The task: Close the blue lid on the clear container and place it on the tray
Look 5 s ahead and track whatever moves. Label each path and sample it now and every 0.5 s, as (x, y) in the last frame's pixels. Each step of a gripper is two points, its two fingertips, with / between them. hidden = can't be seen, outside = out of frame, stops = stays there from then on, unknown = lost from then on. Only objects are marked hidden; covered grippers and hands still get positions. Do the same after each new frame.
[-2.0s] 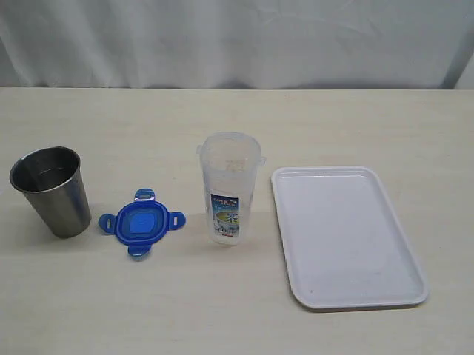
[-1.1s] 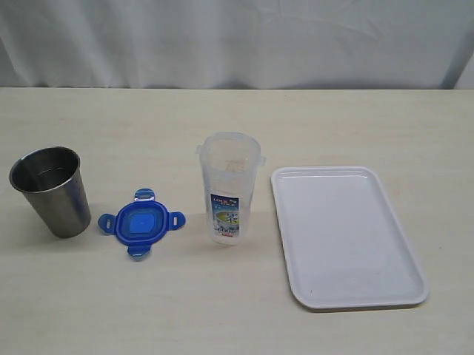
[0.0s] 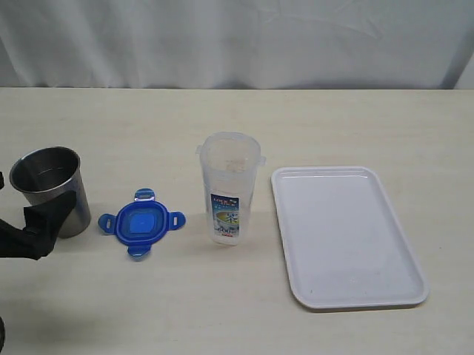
stainless steel cup: (51, 192) (53, 189) (53, 189) (55, 189) (55, 189) (55, 189) (56, 189) (59, 190) (63, 192) (65, 162) (70, 121)
black robot gripper: (75, 193)/(2, 177) (83, 208)/(14, 190) (95, 210)/(28, 191) (100, 199)/(35, 183) (101, 196)/(36, 181) (101, 195)/(37, 180) (99, 193)/(39, 179) (95, 191)/(43, 180) (96, 193)/(47, 182) (98, 162)/(48, 152) (104, 121)/(54, 108)

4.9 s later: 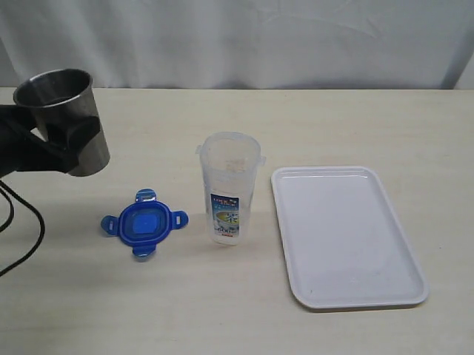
stainless steel cup: (64, 121) (96, 117) (128, 113) (161, 109) (160, 108) (167, 113) (166, 111) (167, 102) (163, 98) (163, 88) (166, 90)
black robot gripper: (98, 120)/(47, 109) (127, 124)/(80, 103) (156, 129)/(113, 96) (185, 134)/(145, 89) (189, 122)/(145, 88) (195, 129)/(152, 92) (191, 132)/(151, 89) (190, 126)/(150, 80) (188, 120)/(148, 76) (191, 106)/(148, 68) (195, 107)/(151, 71)

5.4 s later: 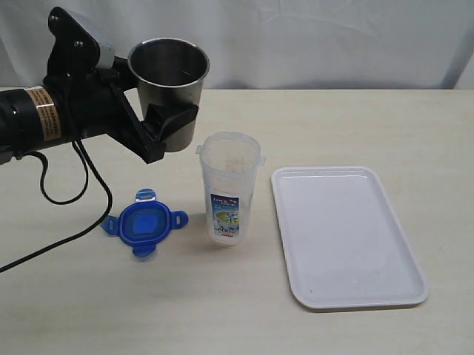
stainless steel cup: (169, 92) (174, 90) (180, 99) (182, 107) (182, 110) (181, 109) (180, 106) (180, 106) (180, 106) (182, 105) (184, 103)
black robot gripper: (198, 108)/(154, 72) (201, 111)/(157, 70) (203, 126)/(163, 76) (202, 138)/(165, 84) (200, 142)/(165, 87) (197, 140)/(165, 84) (194, 137)/(165, 80) (193, 138)/(164, 80) (192, 138)/(164, 80) (193, 137)/(167, 79) (194, 135)/(170, 77)

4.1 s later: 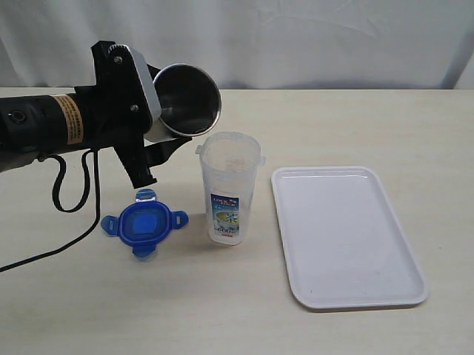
black robot gripper: (192, 138)/(164, 80) (193, 137)/(167, 78) (194, 135)/(170, 77) (195, 133)/(173, 75) (190, 136)/(171, 78) (189, 137)/(171, 79) (188, 137)/(171, 80) (188, 137)/(171, 80) (188, 137)/(171, 80) (188, 137)/(171, 80) (192, 131)/(170, 76)

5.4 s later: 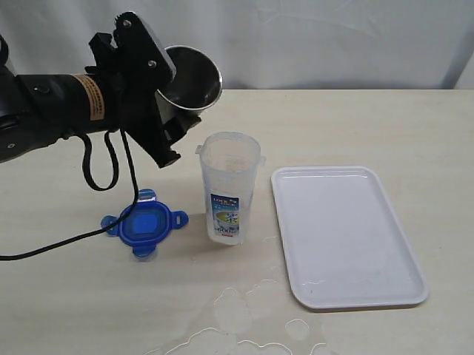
stainless steel cup: (184, 92) (153, 89) (149, 93) (167, 115) stops
black robot gripper: (201, 119)/(167, 70) (178, 98)/(139, 74) (175, 90)/(136, 80) (190, 115)/(154, 103) (194, 117)/(155, 103) (199, 115)/(151, 99) (178, 129)/(145, 115) (157, 143)/(139, 131) (136, 158)/(133, 146) (110, 189)/(115, 174) (106, 205)/(117, 187)

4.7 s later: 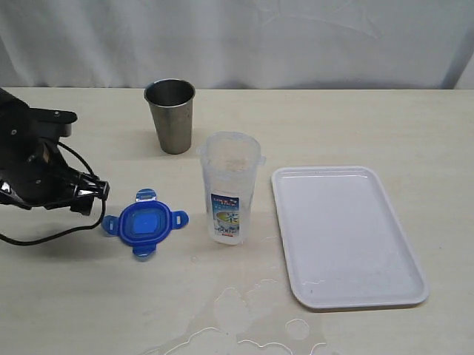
black robot gripper: (100, 201)/(108, 186) (109, 208)/(122, 188) (118, 215)/(137, 190) (123, 219)/(142, 191) (123, 220)/(141, 191) (125, 221)/(142, 192) (128, 223)/(144, 192) (119, 224)/(130, 191) (125, 224)/(134, 187) stops

